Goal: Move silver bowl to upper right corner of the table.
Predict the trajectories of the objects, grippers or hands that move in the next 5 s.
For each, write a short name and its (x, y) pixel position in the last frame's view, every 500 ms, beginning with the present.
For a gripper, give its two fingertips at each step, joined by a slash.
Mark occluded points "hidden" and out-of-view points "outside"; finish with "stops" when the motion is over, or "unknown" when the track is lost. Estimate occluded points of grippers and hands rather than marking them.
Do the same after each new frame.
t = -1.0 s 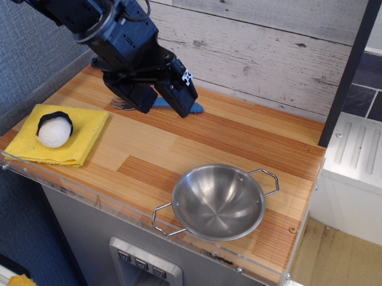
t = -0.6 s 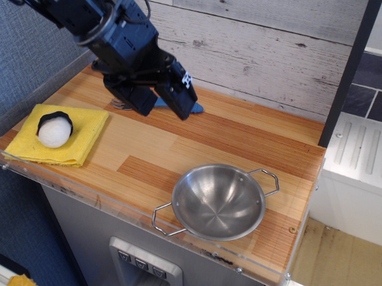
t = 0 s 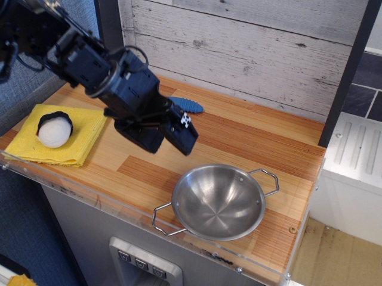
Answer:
silver bowl with two handles: (218, 202) (218, 202) (218, 202) (225, 203) (220, 192) (223, 147) (238, 129) (245, 133) (264, 136) stops
black robot gripper: (155, 151)/(187, 154) (168, 173)/(198, 175) (182, 188)/(209, 192) (193, 192)/(203, 194) (189, 180)/(195, 182) (190, 142)/(197, 144) (206, 126)/(212, 128) (213, 131)/(219, 132) (233, 134)/(239, 136) (225, 139)/(244, 138) (215, 141)/(248, 139)

